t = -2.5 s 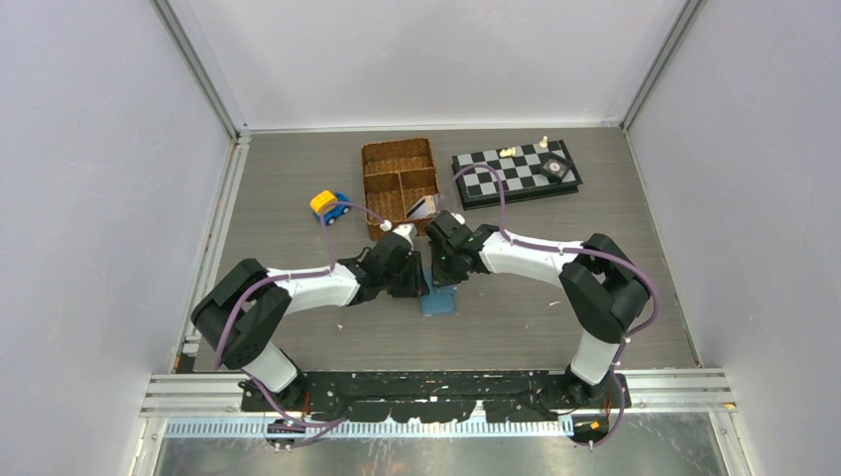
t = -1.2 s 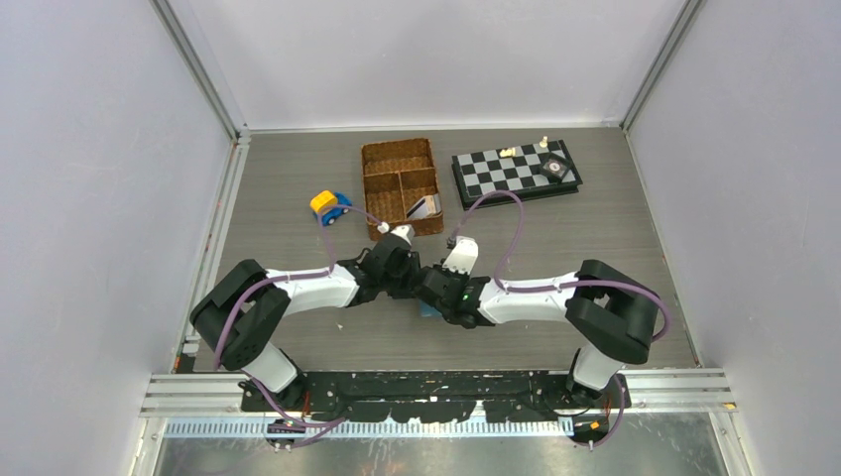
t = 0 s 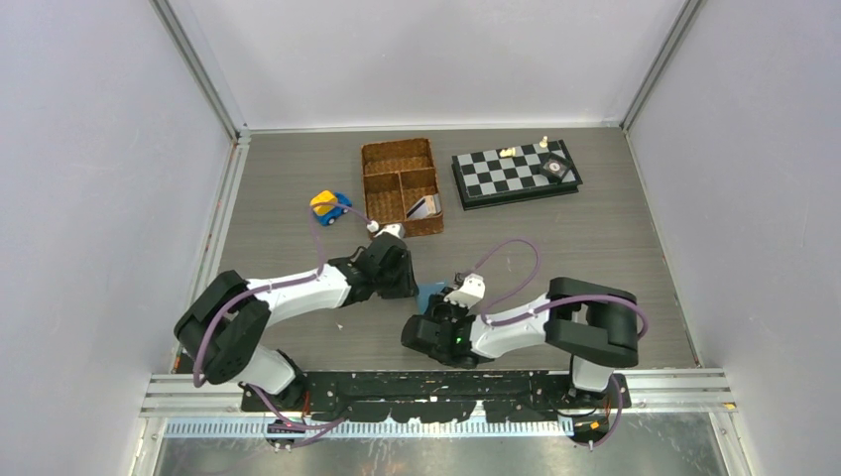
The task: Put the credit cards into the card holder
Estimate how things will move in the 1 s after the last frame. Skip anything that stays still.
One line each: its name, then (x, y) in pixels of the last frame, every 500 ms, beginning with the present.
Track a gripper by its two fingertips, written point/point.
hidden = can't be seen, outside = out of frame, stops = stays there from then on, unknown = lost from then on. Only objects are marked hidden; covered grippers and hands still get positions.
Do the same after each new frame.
blue card holder: (436, 305) (444, 319) (445, 322)
robot's left gripper: (406, 290)/(416, 289) (372, 256)/(402, 253) (323, 246)/(356, 236)
robot's right gripper: (435, 299)/(435, 299) (436, 293)/(455, 292) (493, 256)/(521, 262)

